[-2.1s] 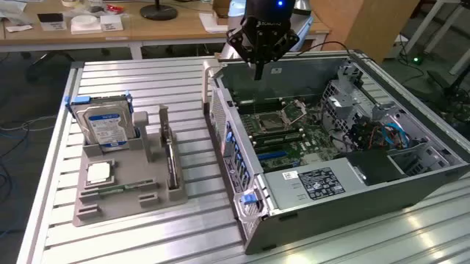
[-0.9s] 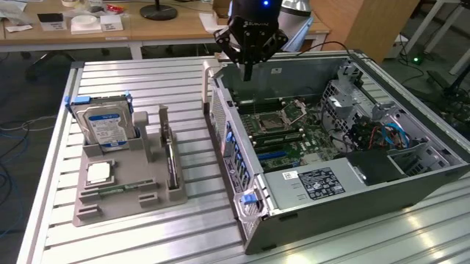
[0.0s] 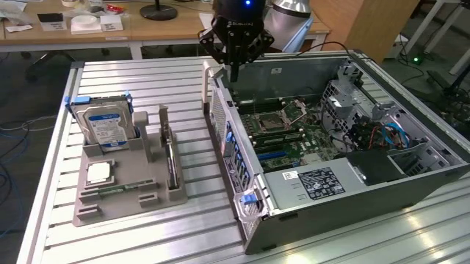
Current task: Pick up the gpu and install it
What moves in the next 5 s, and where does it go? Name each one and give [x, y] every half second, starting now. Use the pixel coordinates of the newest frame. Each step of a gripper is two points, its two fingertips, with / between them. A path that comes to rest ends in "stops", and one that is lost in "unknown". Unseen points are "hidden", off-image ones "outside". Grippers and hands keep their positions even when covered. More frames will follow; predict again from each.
gripper: [232, 80]/[231, 80] [223, 80]/[222, 80] [214, 81]/[214, 81] [206, 82]/[205, 82] [196, 83]/[196, 83] [187, 83]/[187, 83] [178, 84]/[178, 84] [170, 85]/[169, 85] [161, 86]/[161, 86] stops

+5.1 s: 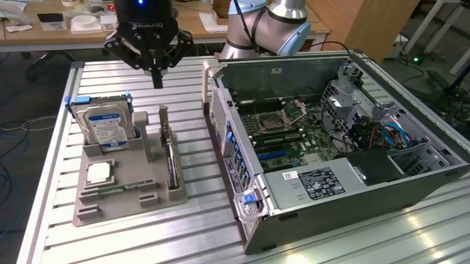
gripper: [158, 86]/[158, 86] [158, 86]/[158, 86] [164, 86]/[152, 86] [169, 85]/[147, 86] [172, 84]/[143, 86] [172, 86]/[143, 88] [173, 91]/[143, 93] [177, 94]/[140, 97] [177, 98]/[141, 101] [177, 104]/[141, 108] [176, 109]/[140, 113]

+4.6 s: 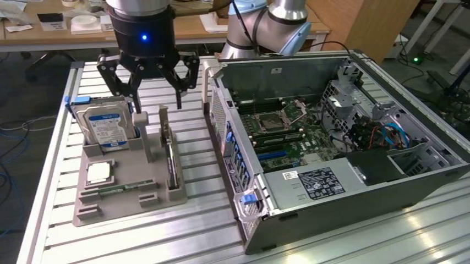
gripper: [177, 106]/[141, 109] [176, 110]/[140, 114] [176, 114]/[141, 118] [176, 118]/[141, 122] [175, 121]/[141, 126] [176, 125]/[142, 131] [177, 131]/[143, 136] [178, 134]/[145, 139] [180, 136]/[147, 142] [181, 139]/[149, 145] [181, 142]/[150, 147]

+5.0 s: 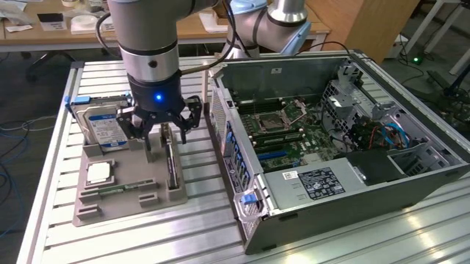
gripper: [181, 142]/[150, 147] [182, 143]/[150, 149] [182, 146]/[151, 151] [182, 149]/[152, 154] [182, 151]/[152, 157] [182, 154]/[153, 159] [182, 156]/[153, 162] [183, 159]/[154, 164] [183, 159]/[154, 164] [181, 160]/[156, 165] [180, 161]/[158, 165]

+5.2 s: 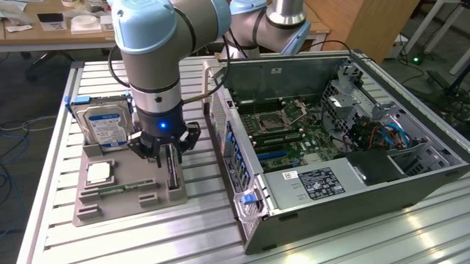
graphics card: [170, 154] [170, 154] [170, 154] [170, 154] [170, 154] [170, 154] [170, 154] [170, 154] [170, 152] [169, 148] [169, 142]
gripper: [178, 161]/[159, 165] [178, 162]/[160, 165] [178, 162]/[160, 166] [177, 163]/[162, 166] [177, 163]/[165, 165] [176, 163]/[165, 165] [175, 163]/[167, 165] [175, 163]/[167, 165] [175, 163]/[167, 165] [175, 159]/[166, 160] [174, 152]/[165, 153]

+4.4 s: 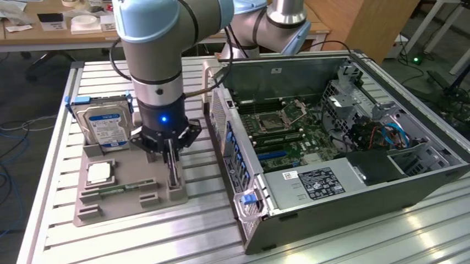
graphics card: [170, 150] [169, 143] [168, 137] [167, 130] [166, 121] [165, 113] [164, 103] [162, 94] [160, 84] [161, 78] [162, 72]
gripper: [175, 160]/[166, 161] [174, 153]/[165, 155] [173, 146]/[164, 148] [173, 139]/[163, 141] [172, 131]/[162, 133] [171, 123]/[161, 124] [170, 114]/[159, 115] [169, 104]/[158, 105] [168, 94]/[156, 95] [167, 82]/[155, 83] [166, 77]/[154, 78]

